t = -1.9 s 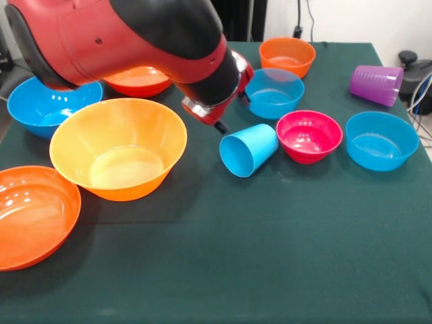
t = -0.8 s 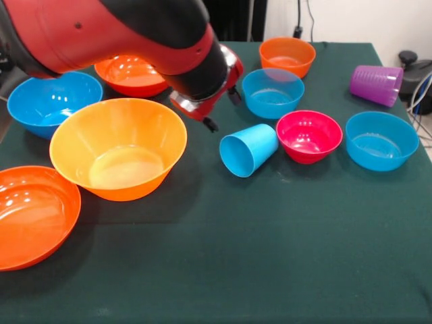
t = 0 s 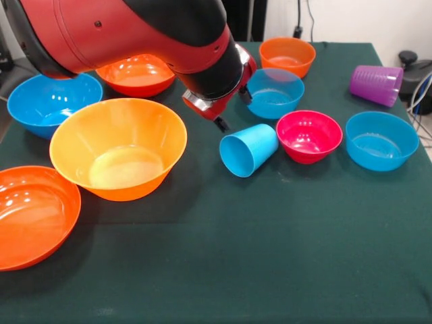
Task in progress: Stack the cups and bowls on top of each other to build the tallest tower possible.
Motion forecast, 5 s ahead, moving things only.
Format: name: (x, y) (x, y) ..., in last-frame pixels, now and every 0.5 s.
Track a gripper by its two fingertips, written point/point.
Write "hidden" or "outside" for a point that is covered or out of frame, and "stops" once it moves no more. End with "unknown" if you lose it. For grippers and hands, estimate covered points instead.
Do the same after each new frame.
robot gripper: (226, 130)/(249, 103) (234, 147)/(258, 119) (251, 160)/(275, 134) (256, 173)/(280, 148) (243, 181)/(267, 157) (226, 184)/(250, 160) (218, 183)/(244, 158) (216, 179)/(241, 154) (218, 172)/(243, 147) (211, 162)/(237, 137) (207, 149)/(231, 124)

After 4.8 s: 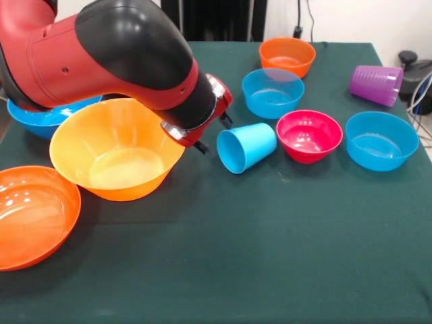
light blue cup: (246, 147) (247, 148) (251, 148) (254, 148) (257, 150) (257, 151) (257, 151) (257, 151) (258, 150) (257, 149) (258, 146)
robot gripper: (205, 152)/(230, 126) (211, 146)/(233, 120) (221, 137)/(242, 111) (225, 135)/(246, 109) (234, 140)/(254, 113) (238, 147)/(260, 121) (234, 149)/(256, 123) (226, 150)/(248, 124) (230, 150)/(252, 124) (231, 143)/(252, 118) (242, 139)/(264, 116)

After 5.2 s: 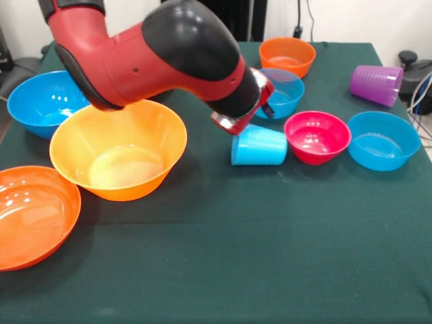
light blue cup: (259, 145) (284, 145) (291, 145) (291, 151) (283, 155) (279, 136) (317, 111) (393, 87) (423, 95) (360, 132) (316, 132)
pink bowl: (317, 138) (341, 135) (348, 134) (348, 134) (348, 134) (348, 134) (348, 134) (348, 134) (348, 134) hidden (348, 134)
translucent blue bowl: (383, 141) (404, 137) (409, 136) stops
robot gripper: (248, 138)/(271, 115) (271, 138)/(291, 121) (280, 135)/(292, 125) (281, 138)/(291, 130) (276, 139)/(285, 133) (273, 116)/(282, 109) (314, 91)/(324, 87) outside outside (350, 115)/(361, 113) (324, 104)/(334, 101)

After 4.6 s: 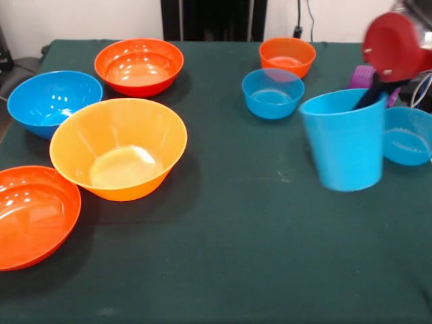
light blue cup: (345, 139) (309, 130) (291, 142) (325, 167) (345, 190) (341, 208) (319, 211) (292, 196) (248, 196) (218, 206) (230, 208)
robot gripper: (350, 115)/(361, 113) (317, 101)/(327, 99) (303, 110)/(313, 108) (330, 138)/(339, 134) (344, 163)/(352, 159) (336, 182)/(344, 178) (311, 186)/(319, 181) (288, 170)/(296, 167) (249, 172)/(256, 170) (219, 186)/(225, 183) (230, 190)/(234, 187)

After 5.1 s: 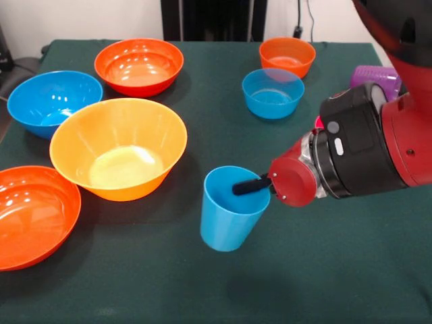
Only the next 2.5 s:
light blue cup: (233, 207) (242, 178) (247, 186) (253, 198) (251, 203) (254, 204)
robot gripper: (234, 190)/(238, 187) (243, 163)/(247, 159) (249, 170)/(252, 167) (255, 184)/(258, 180) (253, 190)/(256, 186) (256, 190)/(259, 186)

